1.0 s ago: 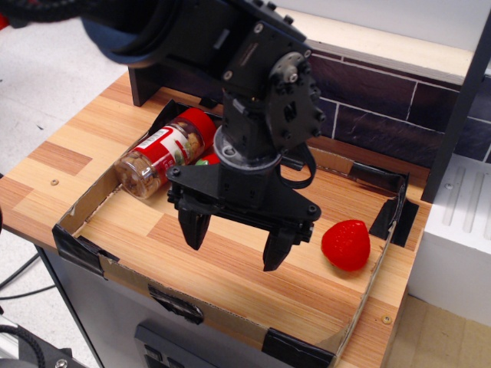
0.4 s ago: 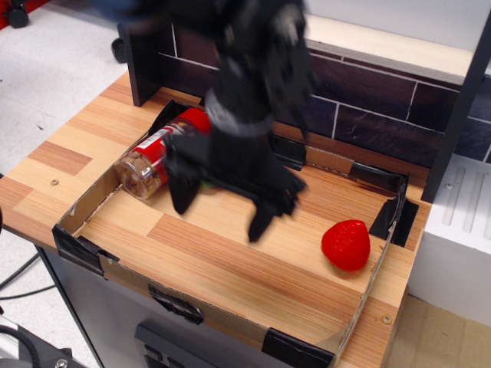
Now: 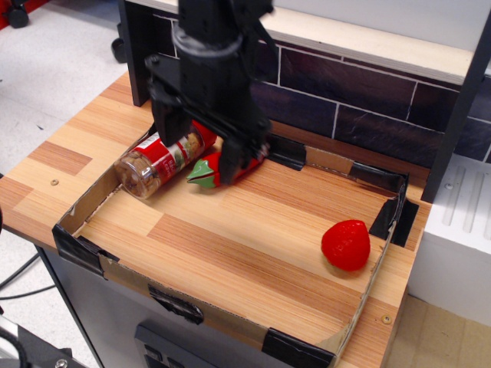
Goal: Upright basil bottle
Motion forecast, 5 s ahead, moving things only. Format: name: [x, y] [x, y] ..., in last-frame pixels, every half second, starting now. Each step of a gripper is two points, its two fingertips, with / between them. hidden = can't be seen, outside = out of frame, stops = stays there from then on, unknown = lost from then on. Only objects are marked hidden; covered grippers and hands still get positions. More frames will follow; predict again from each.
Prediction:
basil bottle with red cap: [165, 153] [165, 153] [165, 153] [165, 153] [165, 153] [165, 153] [165, 153] [162, 153] [156, 153] [123, 134] [144, 159]
black robot gripper: [170, 146]/[227, 184] [162, 99]/[211, 126] [161, 89]/[210, 113] [172, 100]/[216, 122] [178, 111]/[219, 133] [176, 119]/[215, 141] [173, 127]/[211, 149] [172, 132]/[206, 152] [167, 130]/[202, 151] [133, 106]/[169, 128] [141, 120]/[180, 141]

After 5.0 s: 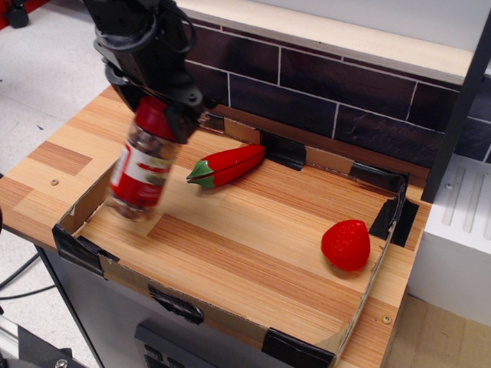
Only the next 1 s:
basil bottle with red cap: [144, 159] [177, 185] [209, 193]
black robot gripper: [141, 120]/[180, 141] [171, 145]/[208, 169] [206, 149]/[240, 173]

